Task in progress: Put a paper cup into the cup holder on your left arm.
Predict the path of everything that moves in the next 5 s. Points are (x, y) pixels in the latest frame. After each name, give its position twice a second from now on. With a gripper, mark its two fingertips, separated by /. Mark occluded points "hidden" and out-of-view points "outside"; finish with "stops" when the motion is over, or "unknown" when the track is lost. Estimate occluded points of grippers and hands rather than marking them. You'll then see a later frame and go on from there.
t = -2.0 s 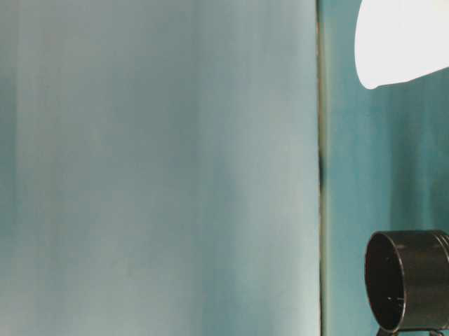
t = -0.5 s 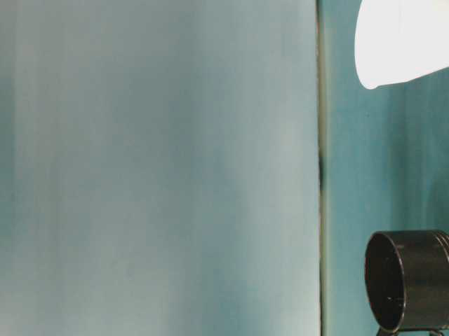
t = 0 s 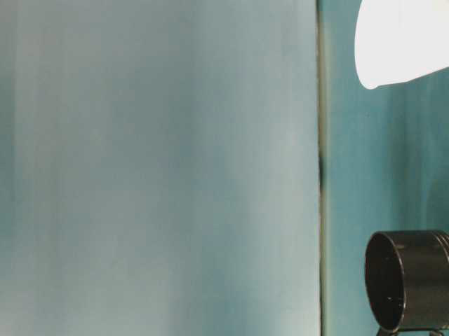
black mug-shaped cup holder: (414, 283) (414, 283) (414, 283) (414, 283) (413, 286) (410, 270) (390, 230) (385, 181) (398, 155) (407, 150) (411, 150)
left gripper: outside outside (386, 330)/(408, 335) (386, 328)/(406, 335) outside (370, 308)/(384, 314) (350, 276)/(362, 281) (344, 226)/(355, 229) (361, 199)/(372, 203) (374, 194)/(384, 198) (382, 197)/(395, 200)

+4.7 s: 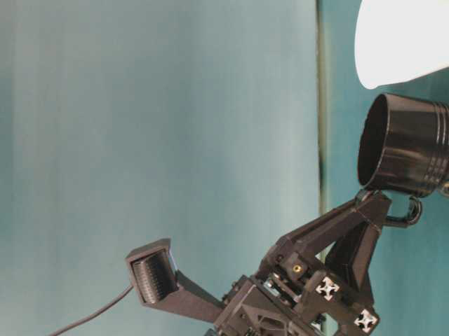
white paper cup: (403, 36) (403, 36) (403, 36) (403, 36) (403, 36) (403, 36) (403, 36) (400, 34) (390, 25) (378, 15) (306, 54)
left gripper: (377, 194)/(388, 197) (386, 200)/(401, 203) (395, 206)/(413, 208) (392, 206)/(415, 207) (387, 210)/(421, 211) (375, 245)/(412, 254) (371, 266)/(407, 278) stops
right gripper: outside outside outside outside outside outside (381, 28)/(355, 35) (399, 35)/(380, 40) (378, 28)/(367, 31) (357, 21)/(353, 22) (276, 56)/(272, 57)

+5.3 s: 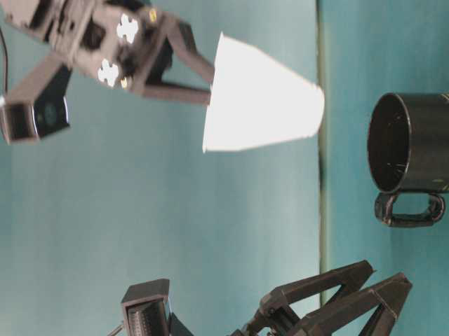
white paper cup: (258, 100) (297, 130) (351, 141) (376, 138) (377, 138) (382, 141) stops
right gripper: (226, 97)/(222, 97) (258, 127)/(256, 128) (325, 141)/(322, 141) (360, 140)/(355, 139) (362, 140)/(357, 139) (371, 144)/(356, 141) (362, 147)/(349, 144) (341, 128)/(332, 129) (318, 89)/(311, 94) (310, 70)/(291, 81) (311, 63)/(288, 77)

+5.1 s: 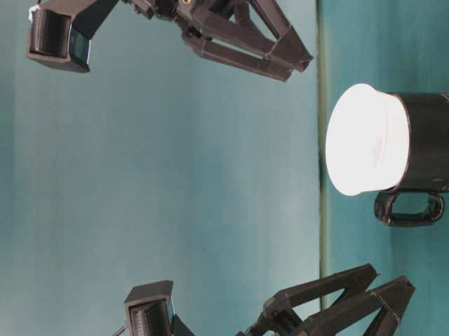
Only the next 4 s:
left gripper: (375, 270)/(411, 281) (376, 270)/(412, 281) (378, 271)/(415, 283) (380, 272)/(417, 286) (382, 273)/(420, 288) (381, 273)/(420, 288) (381, 272)/(420, 288) (380, 271)/(420, 287) (379, 270)/(417, 285)
right gripper: (311, 62)/(288, 76) (314, 50)/(291, 67) (315, 45)/(292, 63) (316, 41)/(293, 59) (318, 37)/(295, 55) (316, 37)/(293, 56) (316, 36)/(294, 56) (317, 37)/(294, 56) (314, 41)/(291, 60)

